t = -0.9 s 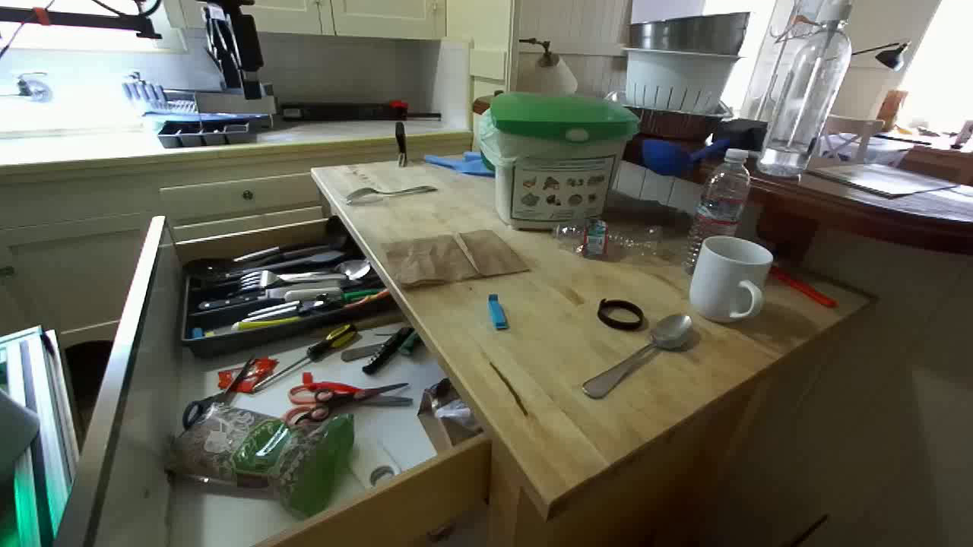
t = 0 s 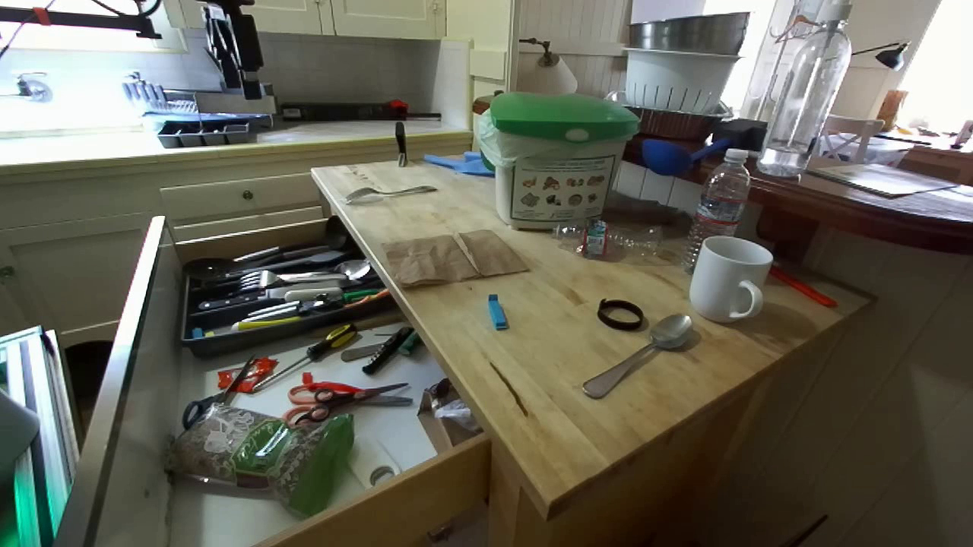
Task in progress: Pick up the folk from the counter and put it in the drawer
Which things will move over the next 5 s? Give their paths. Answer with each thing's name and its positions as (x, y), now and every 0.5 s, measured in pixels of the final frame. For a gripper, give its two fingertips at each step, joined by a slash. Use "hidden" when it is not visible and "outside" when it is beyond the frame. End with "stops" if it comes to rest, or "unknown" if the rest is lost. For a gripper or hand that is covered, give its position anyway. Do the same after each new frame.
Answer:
silver fork: (391, 191) (391, 191) (391, 191) (391, 191) (391, 191) (391, 191) (391, 191) (391, 191) (391, 191) (381, 184) (369, 175)
gripper: (254, 100)/(236, 91) (299, 98)/(281, 87) (354, 126)/(339, 115) (385, 158)/(374, 148) (390, 168)/(379, 157) (390, 197)/(378, 186) (391, 194)/(377, 184) (401, 199)/(389, 190) (397, 200)/(388, 194) (393, 197)/(392, 197) (373, 179)/(371, 178)

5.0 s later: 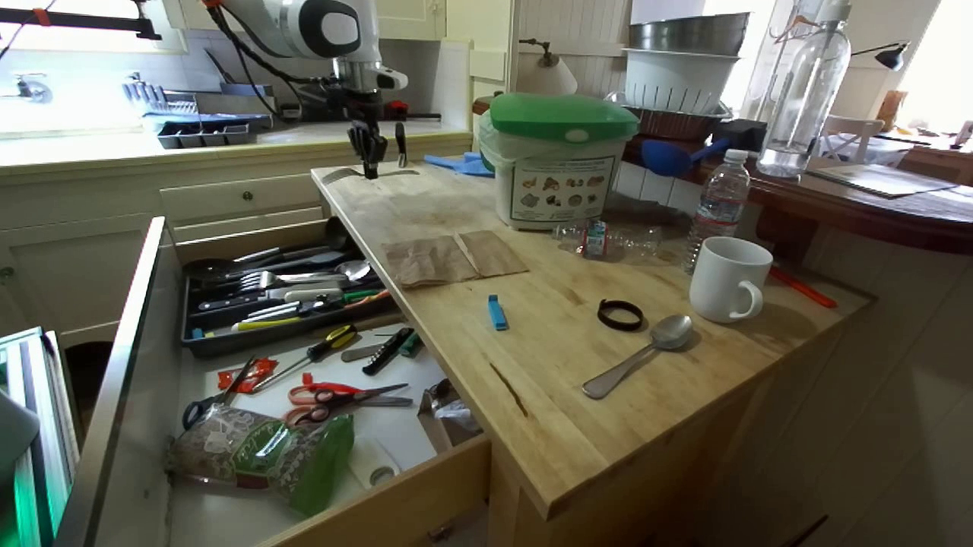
silver fork: (369, 175) (310, 181) (275, 190) (254, 200) (248, 210) (242, 220) (243, 233) (266, 251) (289, 269) (304, 278) (301, 281)
gripper: (373, 179)/(371, 178) (316, 188)/(313, 187) (289, 198)/(285, 197) (258, 206)/(253, 205) (248, 212)/(244, 209) (251, 216)/(248, 214) (257, 241)/(255, 239) (282, 251)/(281, 249) (296, 274)/(296, 272) (317, 281)/(316, 280) (312, 273)/(308, 266)

